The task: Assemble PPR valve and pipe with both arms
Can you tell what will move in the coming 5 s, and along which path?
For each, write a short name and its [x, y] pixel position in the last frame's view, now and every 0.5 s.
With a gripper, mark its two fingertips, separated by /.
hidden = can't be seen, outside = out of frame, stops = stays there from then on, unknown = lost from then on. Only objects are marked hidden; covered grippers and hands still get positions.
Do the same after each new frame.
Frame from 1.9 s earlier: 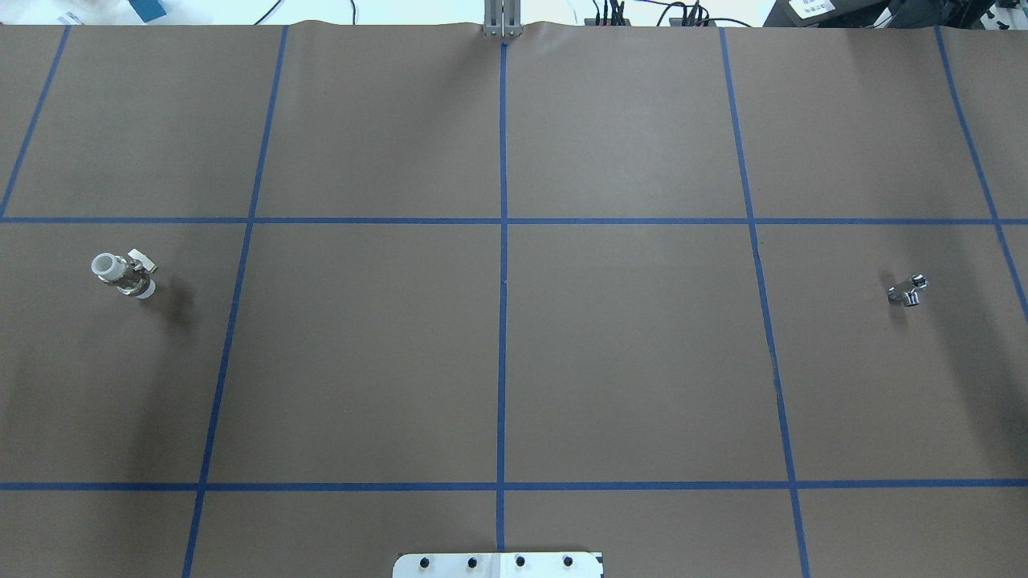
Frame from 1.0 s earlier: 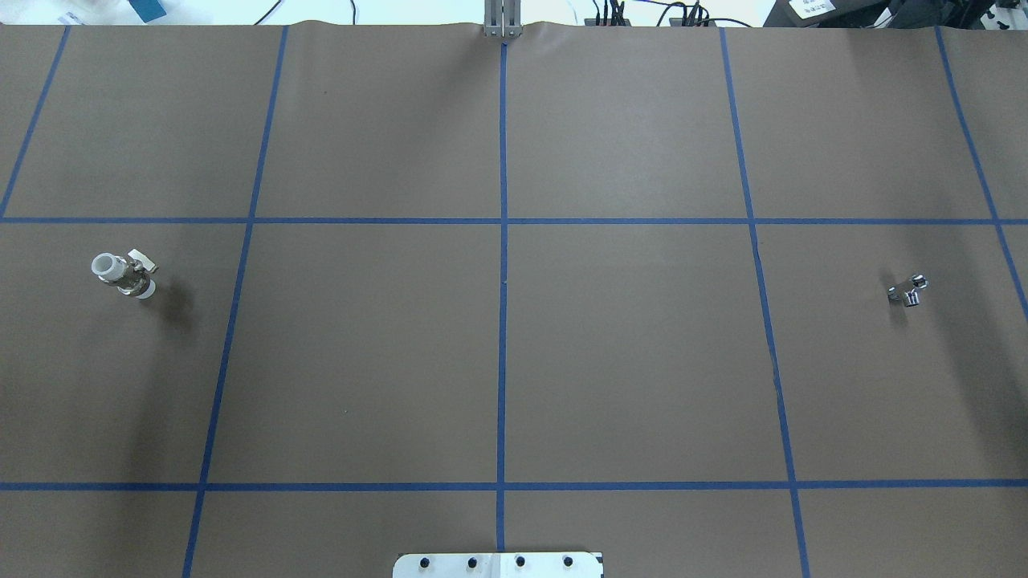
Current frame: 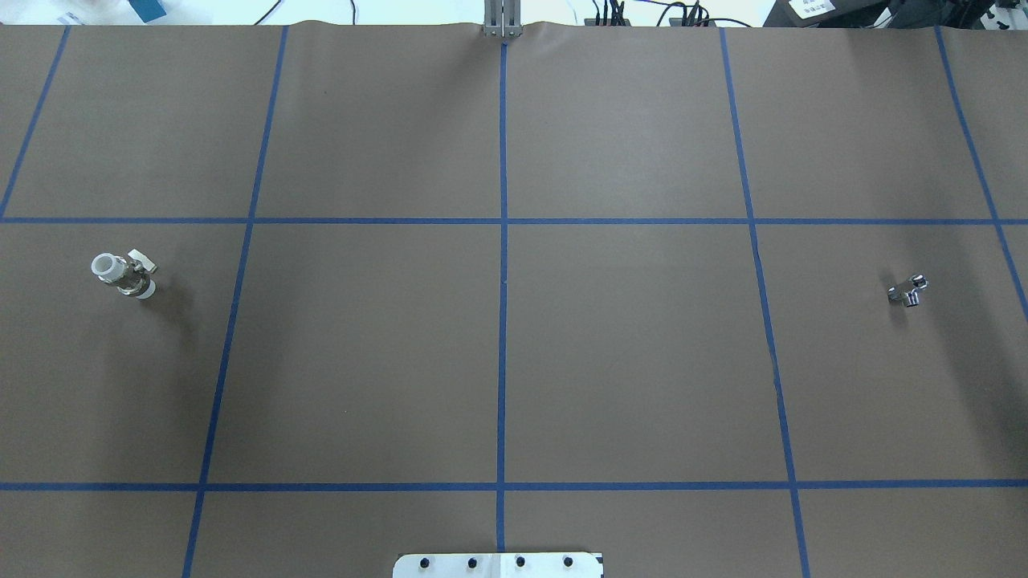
white PPR valve: [125, 275] [125, 275] [125, 275] [125, 275] [125, 275] [125, 275] [125, 275] [125, 275] [126, 275] [127, 276] [160, 268]
robot's left gripper: outside [20, 215]/[86, 215] [83, 233]/[138, 258] [83, 240]/[134, 269] [94, 238]/[144, 266] [96, 243]/[146, 269] [102, 257]/[149, 281] [106, 265]/[146, 285] [114, 271]/[140, 284] [114, 272]/[139, 284] [134, 253]/[162, 264]

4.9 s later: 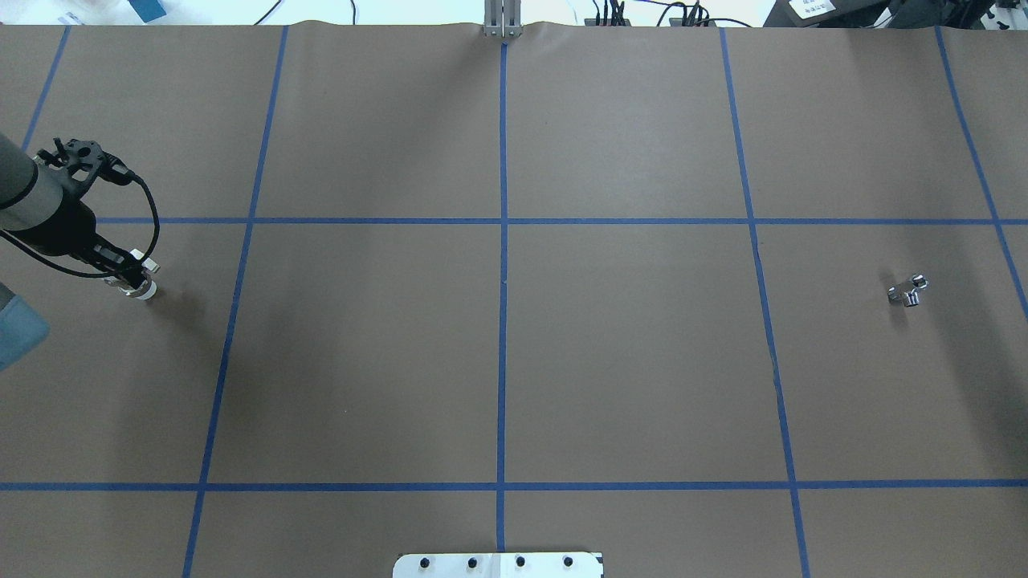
white PPR valve: [128, 276] [237, 246] [371, 216] [515, 191] [513, 206] [509, 218] [504, 224] [504, 228] [504, 233] stops
robot's left gripper: [121, 265]/[147, 277] [217, 221]/[251, 224] [408, 228]/[442, 223] [496, 205]/[527, 200] [497, 221]/[527, 217] [491, 229]/[521, 226] [488, 231]/[517, 228] [488, 236]/[517, 233] [488, 237]/[517, 234] [474, 238]/[531, 231] [473, 220]/[532, 213]

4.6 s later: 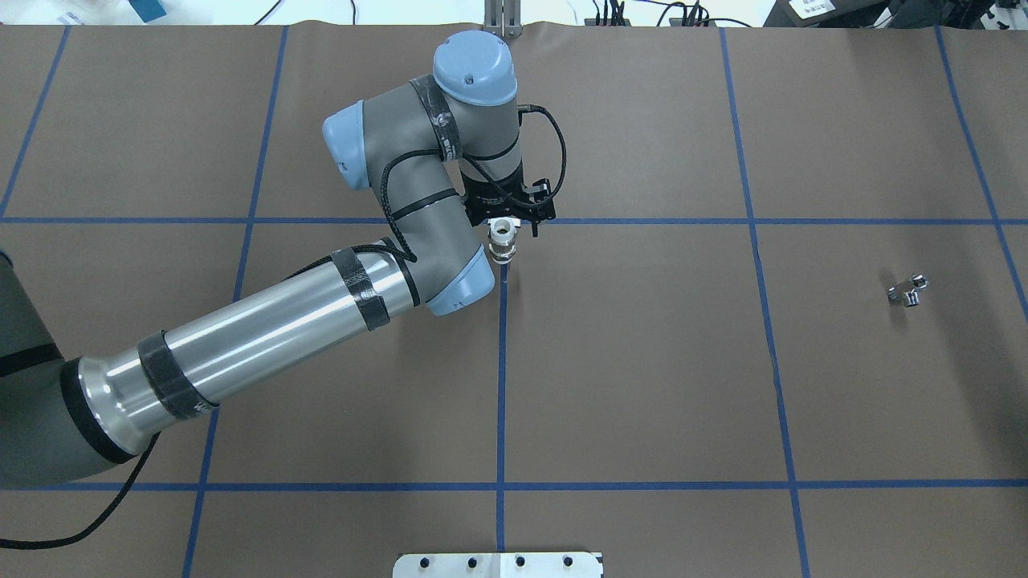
robot's left gripper: [474, 237]/[532, 231] [470, 212]/[529, 205] [431, 193]/[493, 189] [420, 188]/[482, 184] [417, 187]/[480, 183] [417, 187]/[479, 183] [417, 187]/[479, 184] [415, 188]/[477, 184] [412, 190]/[474, 186] stops
robot's right gripper: outside outside [1025, 237]/outside [943, 249]/[1001, 246] [896, 258]/[951, 257] [883, 269]/[938, 267] [879, 281]/[933, 278] [878, 284]/[932, 281] [880, 287]/[926, 284] [885, 289]/[919, 287] [884, 288]/[917, 286]

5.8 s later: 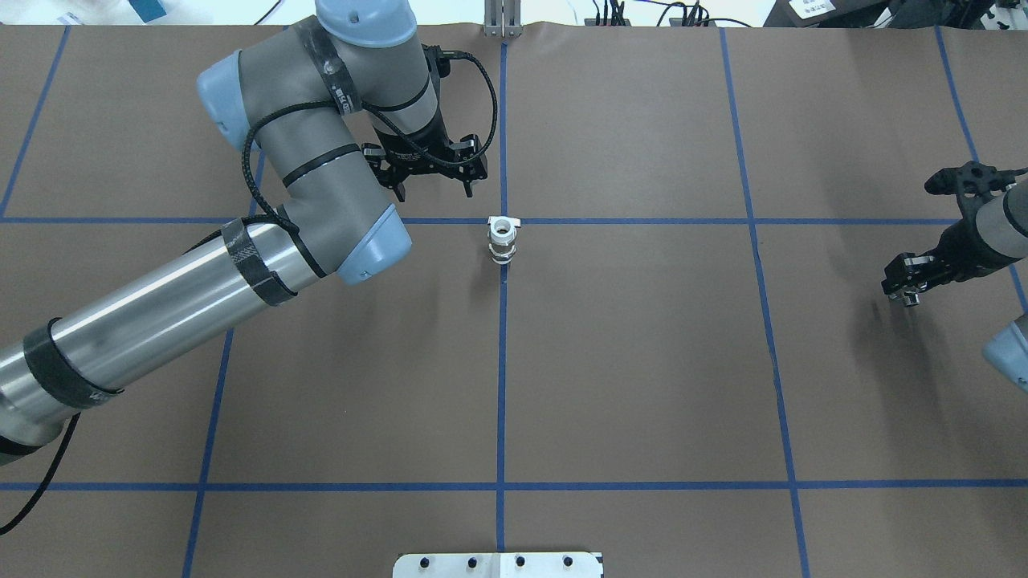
chrome pipe fitting: [908, 291] [908, 291] [908, 291] [908, 291] [908, 293] [906, 294] [901, 293] [900, 288] [892, 266] [843, 209] [781, 162]
robot's left gripper: [406, 195]/[467, 191] [406, 196]/[467, 191] [404, 197]/[465, 193] [405, 198]/[466, 194] [405, 198]/[466, 194] [405, 198]/[466, 194] [404, 198]/[465, 194] [404, 198]/[465, 194] [403, 196]/[464, 193] [375, 189]/[435, 190] [274, 168]/[333, 179]
robot's right gripper: [885, 288]/[917, 286] [885, 287]/[913, 285] [885, 287]/[912, 285] [890, 288]/[909, 286] [893, 290]/[910, 288] [893, 290]/[910, 289] [888, 288]/[904, 287] [889, 284]/[905, 283] [879, 250]/[897, 251] [836, 197]/[855, 198] [768, 155]/[789, 158]

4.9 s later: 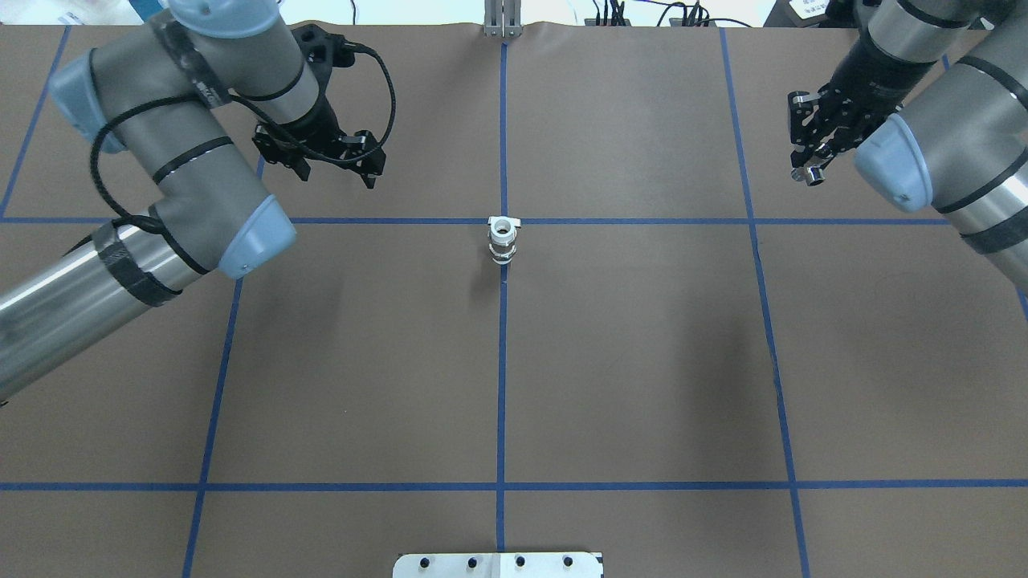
chrome pipe fitting: [808, 169] [704, 148] [584, 149] [534, 169] [506, 197] [503, 202] [501, 207] [500, 212] stops
robot's left gripper: [306, 175]/[366, 182] [198, 156]/[256, 173] [160, 151]/[218, 169] [157, 152]/[215, 171] stops
robot's right gripper: [791, 163]/[812, 165] [682, 141]/[702, 146] [559, 145]/[579, 152] [518, 176]/[536, 183] [501, 198]/[519, 205] [497, 199]/[515, 205] [496, 203]/[514, 210] [495, 208]/[512, 215] stops

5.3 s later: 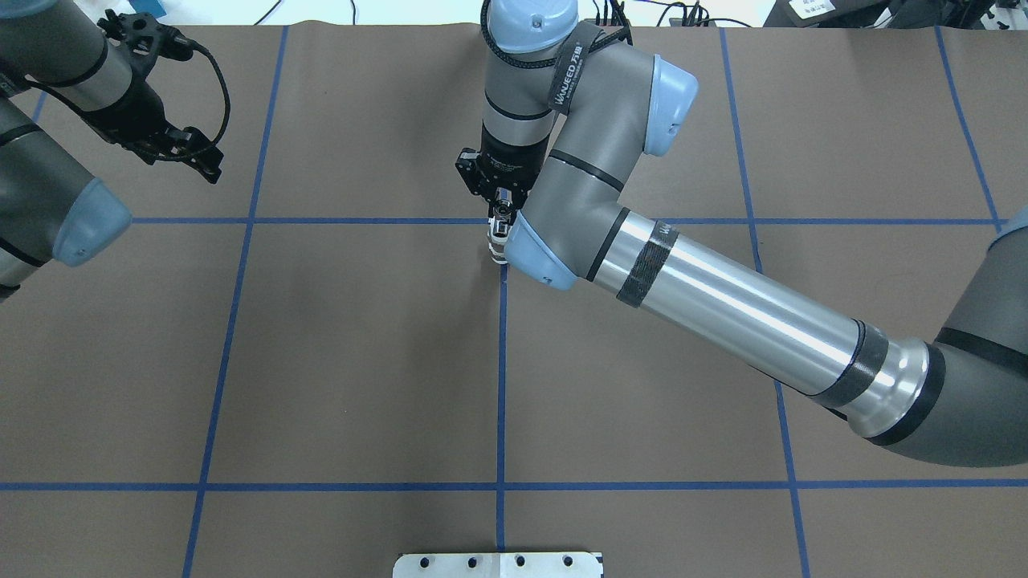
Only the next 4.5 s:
robot's left gripper: [158, 160]/[215, 178] [159, 161]/[216, 179] [157, 161]/[215, 178] [157, 160]/[215, 178] [157, 160]/[215, 178] [157, 160]/[215, 178] [157, 160]/[214, 177] [131, 147]/[191, 164] [50, 157]/[112, 174] outside/[6, 180]
robot's right gripper: [495, 214]/[513, 220] [498, 215]/[515, 221] [497, 215]/[515, 221] [496, 214]/[513, 220] [496, 214]/[513, 220] [480, 205]/[530, 223] [473, 184]/[532, 206] [557, 147]/[624, 168] [781, 142]/[851, 138] [996, 150]/outside

